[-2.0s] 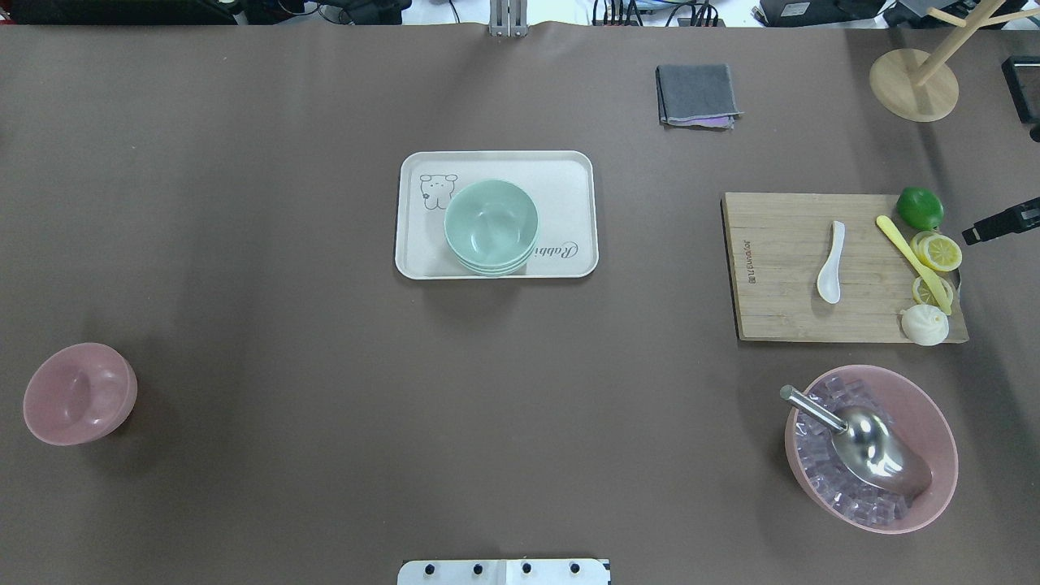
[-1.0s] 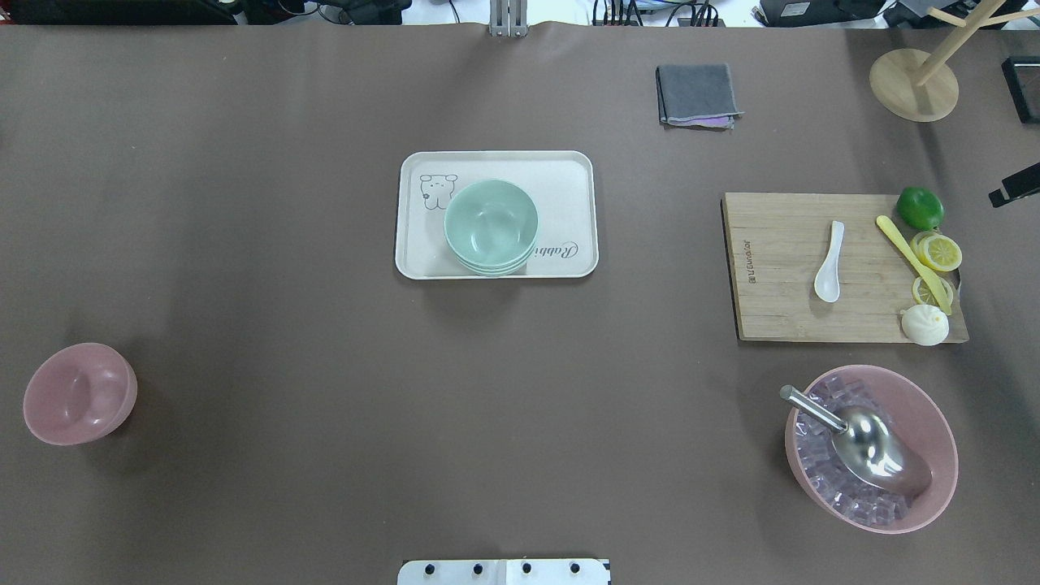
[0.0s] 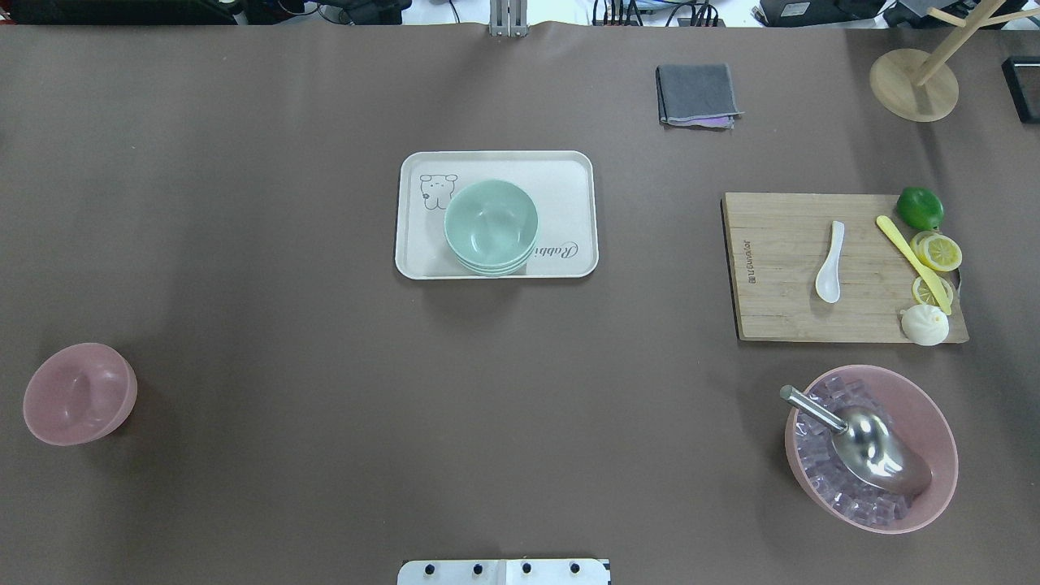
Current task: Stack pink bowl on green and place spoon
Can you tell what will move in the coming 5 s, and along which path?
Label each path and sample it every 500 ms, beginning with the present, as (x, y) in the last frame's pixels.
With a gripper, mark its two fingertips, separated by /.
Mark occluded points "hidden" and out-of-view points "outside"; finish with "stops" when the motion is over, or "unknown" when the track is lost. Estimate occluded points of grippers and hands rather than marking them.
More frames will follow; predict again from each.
small pink bowl: (80, 393) (80, 393) (80, 393) (80, 393) (80, 393) (86, 389) (145, 346) (203, 304) (283, 263) (396, 224) (485, 199)
robot's left gripper: outside outside outside outside outside/(16, 283) (20, 331)/(68, 345) (43, 358)/(69, 366) (98, 347)/(100, 347) (272, 236)/(274, 236) (399, 205)/(402, 205) (438, 205)/(441, 205)
robot's right gripper: outside outside (1026, 179)/outside (976, 184)/(1029, 173) (922, 201)/(976, 192) (876, 217)/(929, 207) (856, 219)/(910, 209) (848, 213)/(902, 203) (825, 222)/(880, 216) (830, 235)/(881, 236) (830, 244)/(878, 245)

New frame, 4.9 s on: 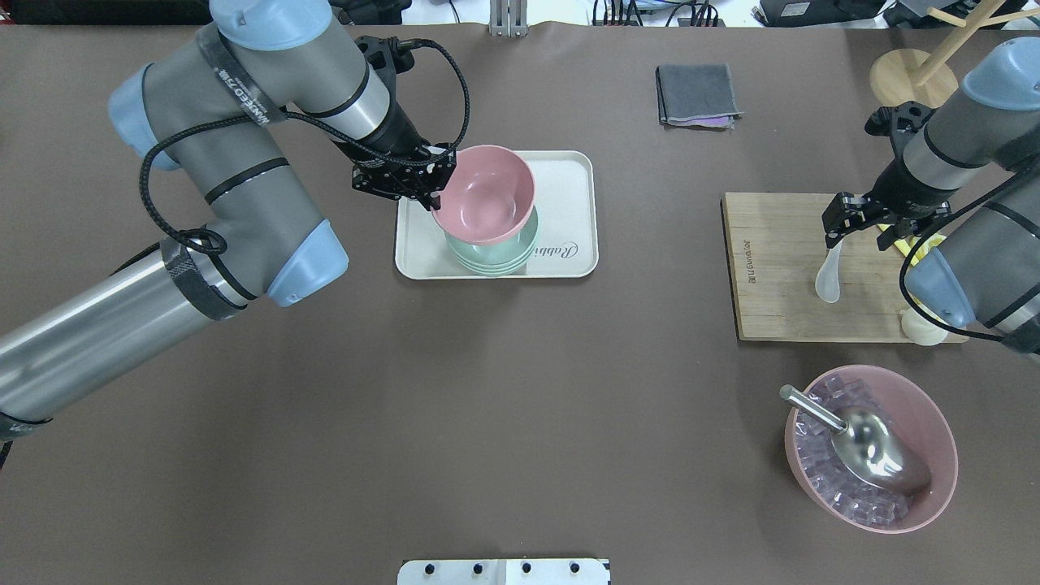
small pink bowl: (484, 193) (489, 217) stops
white ceramic spoon: (830, 268) (830, 268) (830, 268) (771, 251) (698, 229) (626, 208) (498, 203) (484, 207) (504, 211) stops
robot's left gripper: (431, 203)/(434, 203) (446, 205)/(452, 204) (427, 198)/(474, 189) (417, 195)/(476, 182) (386, 193)/(447, 181) (257, 201)/(316, 201) (187, 210)/(244, 215) (196, 206)/(253, 210) (186, 208)/(244, 211) (79, 215)/(136, 226) outside/(10, 221)
robot's right gripper: (831, 243)/(878, 244) (824, 249)/(872, 251) (819, 258)/(862, 261) (817, 260)/(832, 261) (787, 229)/(799, 231) (637, 192)/(649, 197) (504, 185)/(516, 191) (484, 184)/(505, 195) (595, 163)/(650, 184) (808, 148)/(865, 155) (1002, 162)/outside

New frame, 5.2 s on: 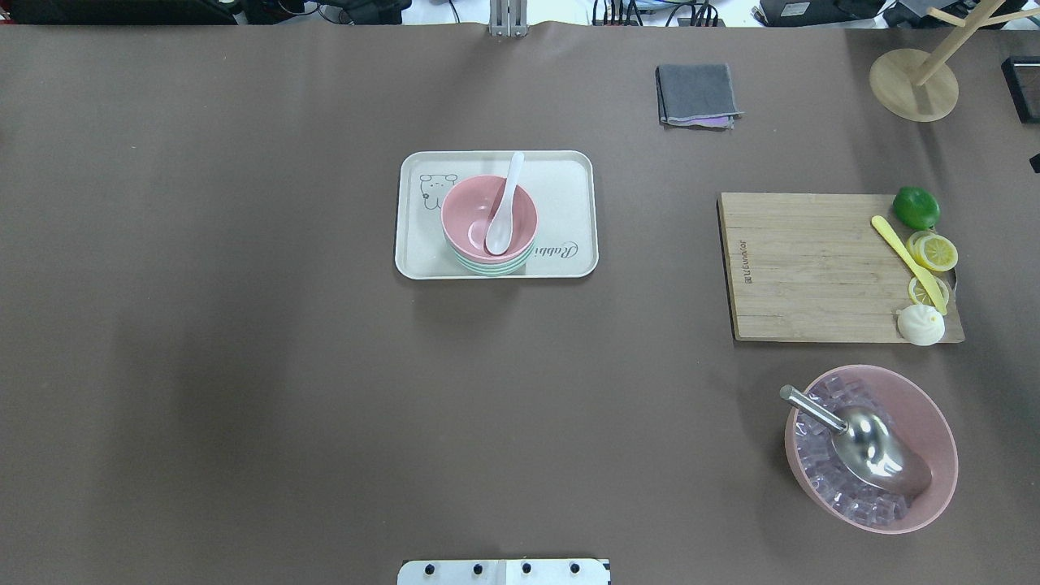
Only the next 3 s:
robot's right gripper: (1033, 166)/outside outside outside outside outside stops

